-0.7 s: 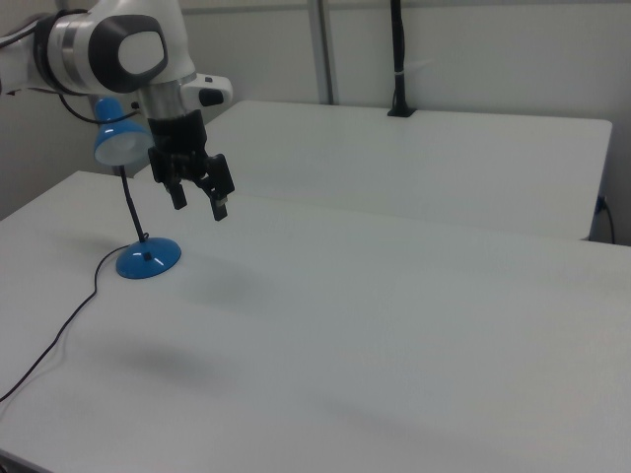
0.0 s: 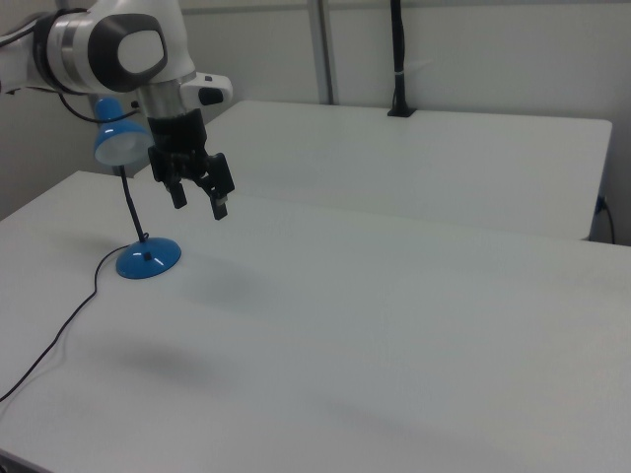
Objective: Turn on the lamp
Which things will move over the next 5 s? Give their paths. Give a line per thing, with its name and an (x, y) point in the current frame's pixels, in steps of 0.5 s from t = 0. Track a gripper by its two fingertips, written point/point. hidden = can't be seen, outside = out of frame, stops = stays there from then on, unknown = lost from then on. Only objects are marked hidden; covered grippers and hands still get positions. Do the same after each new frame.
gripper: (221, 217)/(184, 207) (221, 217)/(184, 207) (222, 216)/(183, 208) (221, 220)/(181, 212) (215, 227)/(175, 222) (193, 231)/(183, 231) (148, 231)/(147, 231) (150, 242)/(149, 241) (153, 244)/(153, 244) (151, 250)/(150, 250) (153, 250)/(153, 250)

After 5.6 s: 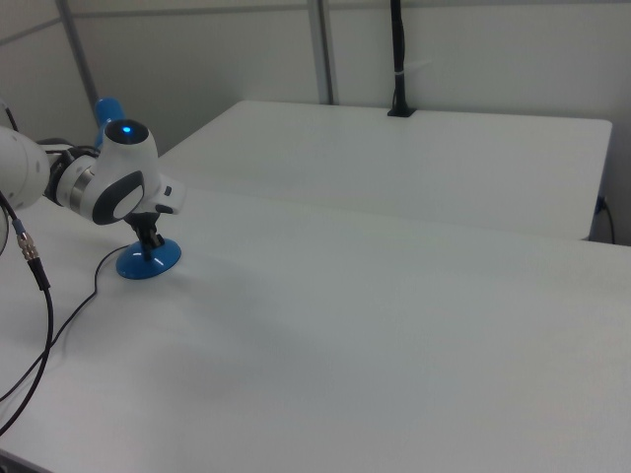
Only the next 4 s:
gripper: (148, 248)/(148, 248) (148, 250)/(148, 250) (148, 249)/(148, 249) (152, 239)/(152, 238) (165, 232)/(164, 231) (193, 240)/(192, 239) (229, 247)/(205, 237) (244, 229)/(205, 220) (245, 229)/(206, 220)

